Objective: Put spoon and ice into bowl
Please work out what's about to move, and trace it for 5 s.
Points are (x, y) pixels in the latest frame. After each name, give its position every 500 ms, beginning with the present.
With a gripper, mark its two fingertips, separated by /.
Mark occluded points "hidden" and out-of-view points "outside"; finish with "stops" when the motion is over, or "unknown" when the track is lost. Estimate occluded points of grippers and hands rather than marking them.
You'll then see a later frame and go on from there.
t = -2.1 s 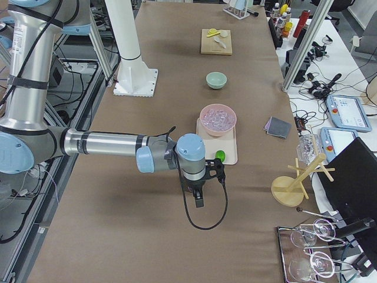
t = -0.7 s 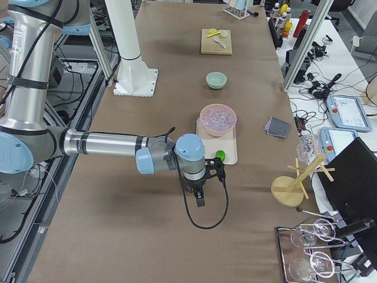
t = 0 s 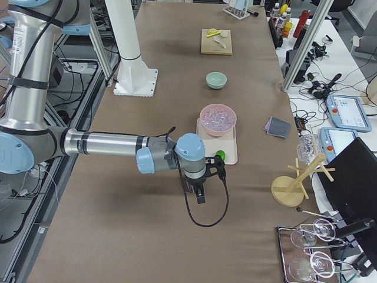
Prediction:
robot's left gripper: outside outside outside (211, 2)/(207, 5) (215, 14)/(209, 19) (219, 28)/(213, 33) (220, 39)/(214, 43) (220, 42)/(216, 45) (221, 42)/(217, 45) stops
robot's right gripper: (197, 179)/(201, 199) (196, 175)/(201, 195) (198, 172)/(203, 192) (200, 169)/(205, 189) (205, 158)/(210, 177) (210, 148)/(216, 166) (212, 141)/(218, 158) stops

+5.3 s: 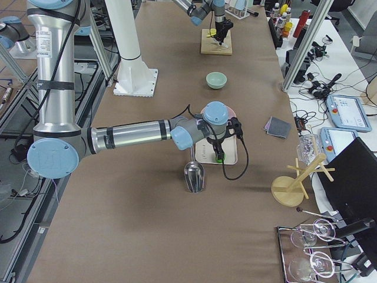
white spoon: (220, 43) (218, 50) (217, 56) (215, 63) (213, 69) (212, 73) hidden hidden (214, 77) stops
robot's left gripper: (221, 44)/(220, 45) (223, 48)/(222, 49) (220, 58)/(219, 59) (216, 65)/(216, 66) (213, 72)/(213, 73) (216, 74)/(216, 75) (217, 75)/(217, 76) (219, 72)/(216, 76) (219, 70)/(216, 74) stops
robot's right gripper: (213, 139)/(218, 156) (215, 130)/(220, 146) (218, 120)/(222, 136) (218, 112)/(222, 127) (218, 108)/(222, 122) (217, 104)/(220, 118) (216, 104)/(219, 118) (214, 106)/(216, 119) (214, 108)/(216, 119) (215, 112)/(216, 121) (215, 114)/(216, 122)

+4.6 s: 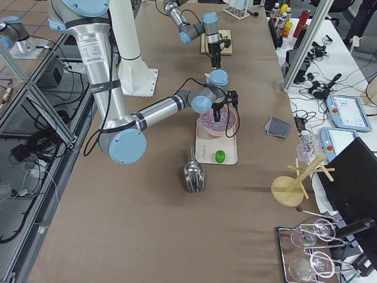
clear ice cube: (216, 120) (216, 120) (216, 120) (216, 120) (216, 120) (216, 118) (218, 111) (220, 94) (216, 79) (214, 72) (214, 76)
robot's left gripper: (219, 69)/(216, 73) (219, 68)/(216, 72) (218, 68)/(216, 72) (219, 67)/(216, 71) (220, 67)/(217, 71) (220, 66)/(218, 70) (223, 62)/(220, 66) (225, 43)/(222, 45) (225, 30)/(222, 32) (226, 28)/(222, 30) (227, 26)/(223, 29)
robot's right gripper: (215, 112)/(216, 121) (215, 114)/(216, 122) (214, 114)/(215, 122) (214, 116)/(214, 122) (213, 117)/(214, 121) (213, 116)/(213, 120) (216, 109)/(216, 113) (219, 89)/(219, 93) (217, 71)/(216, 74) stops

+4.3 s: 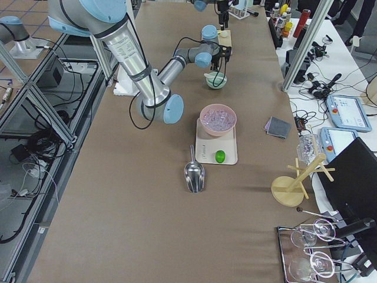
white spoon: (214, 78) (214, 78) (214, 78) (214, 79) (217, 80) (220, 81) (223, 81) hidden hidden (223, 81) (223, 81)
clear ice cube: (214, 70) (214, 74) (214, 78) (214, 82) (214, 82) (214, 82) (214, 82) hidden hidden (214, 82) (214, 82)
robot's left gripper: (226, 28)/(222, 31) (226, 27)/(223, 30) (229, 25)/(225, 28) (229, 24)/(225, 27) (228, 23)/(224, 26) (228, 23)/(224, 25) (228, 22)/(224, 25) (226, 17)/(223, 20) (222, 9)/(218, 12) (215, 3)/(212, 7) (212, 1)/(209, 6)
robot's right gripper: (217, 68)/(216, 71) (218, 68)/(217, 72) (217, 71)/(216, 74) (213, 70)/(212, 74) (211, 70)/(210, 73) (211, 68)/(209, 75) (213, 68)/(210, 76) (222, 85)/(220, 95) (226, 116)/(227, 133) (223, 158)/(228, 177) (222, 177)/(228, 198)

